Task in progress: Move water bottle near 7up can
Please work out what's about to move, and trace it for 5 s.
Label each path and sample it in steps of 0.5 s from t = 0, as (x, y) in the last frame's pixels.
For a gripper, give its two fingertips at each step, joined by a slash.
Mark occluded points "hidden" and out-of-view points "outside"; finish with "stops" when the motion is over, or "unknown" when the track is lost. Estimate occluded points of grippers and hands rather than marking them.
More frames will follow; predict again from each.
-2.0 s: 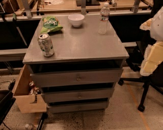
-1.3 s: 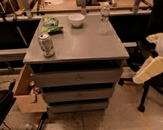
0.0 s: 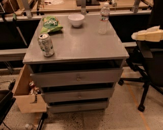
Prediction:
robot gripper: (133, 36)/(148, 30) (131, 34)/(145, 28) (129, 27)/(142, 22) (125, 19)/(138, 15) (118, 15)/(129, 11) (113, 12)/(124, 8) (108, 13)/(118, 9) (102, 15)/(111, 11) (97, 17)/(105, 12) (97, 17)/(102, 13) (98, 16)/(100, 14)

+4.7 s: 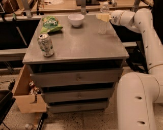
clear plastic water bottle: (104, 19) (103, 19) (103, 15) (102, 9) (100, 5) (96, 9) (87, 23) (81, 31) (77, 33) (74, 34) (72, 36)
robot gripper: (97, 17)/(101, 13) (98, 16)/(100, 14) (98, 12)/(100, 9) (97, 6)/(99, 4) (94, 2)/(97, 0) (90, 6)/(93, 3) (80, 22)/(84, 17) (75, 30)/(79, 24) (71, 32)/(74, 26) (68, 33)/(72, 27) (66, 35)/(70, 29)

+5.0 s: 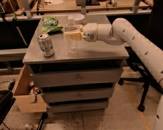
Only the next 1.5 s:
robot gripper: (66, 35)/(70, 29) (65, 36)/(69, 29) (64, 36)/(68, 30) (62, 37)/(69, 29)

